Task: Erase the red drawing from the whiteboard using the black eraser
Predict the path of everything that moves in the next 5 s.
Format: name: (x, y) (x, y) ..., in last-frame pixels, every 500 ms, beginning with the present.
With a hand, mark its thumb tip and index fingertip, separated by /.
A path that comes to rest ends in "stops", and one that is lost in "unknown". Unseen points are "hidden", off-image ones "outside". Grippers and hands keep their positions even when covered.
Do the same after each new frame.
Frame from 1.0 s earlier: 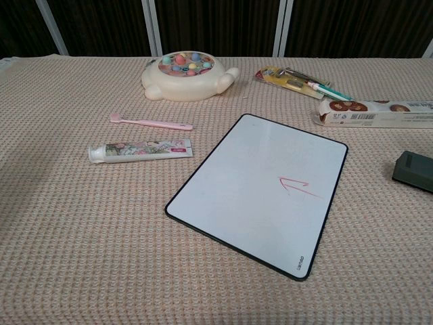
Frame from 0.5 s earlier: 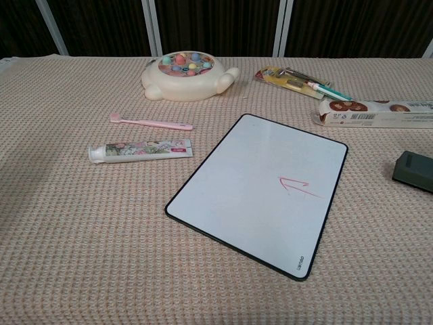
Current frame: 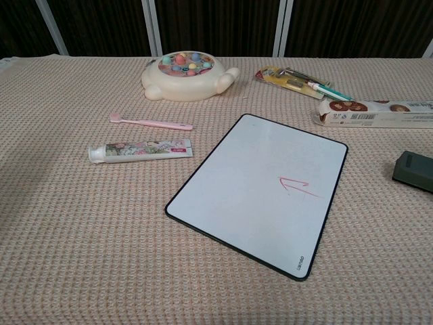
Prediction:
black eraser: (426, 174) (426, 174) (426, 174) (426, 174) (420, 169) (383, 147) (326, 144) (305, 170) (296, 194) (304, 182) (336, 150)
right robot hand: outside outside outside (432, 186)/(421, 158) (425, 181)/(418, 154) (388, 158)/(375, 130) (331, 153)/(315, 127) (307, 182)/(293, 154) (299, 209)/(281, 177) (307, 196)/(290, 166) (337, 162)/(322, 135)

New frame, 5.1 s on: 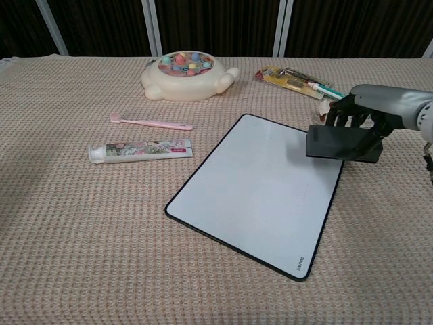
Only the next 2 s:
black eraser: (344, 144) (392, 145) (420, 164) (421, 171) (421, 171)
right robot hand: (344, 155)/(329, 128) (395, 156)/(377, 129) (427, 163)/(402, 137) (432, 154)/(397, 127) outside

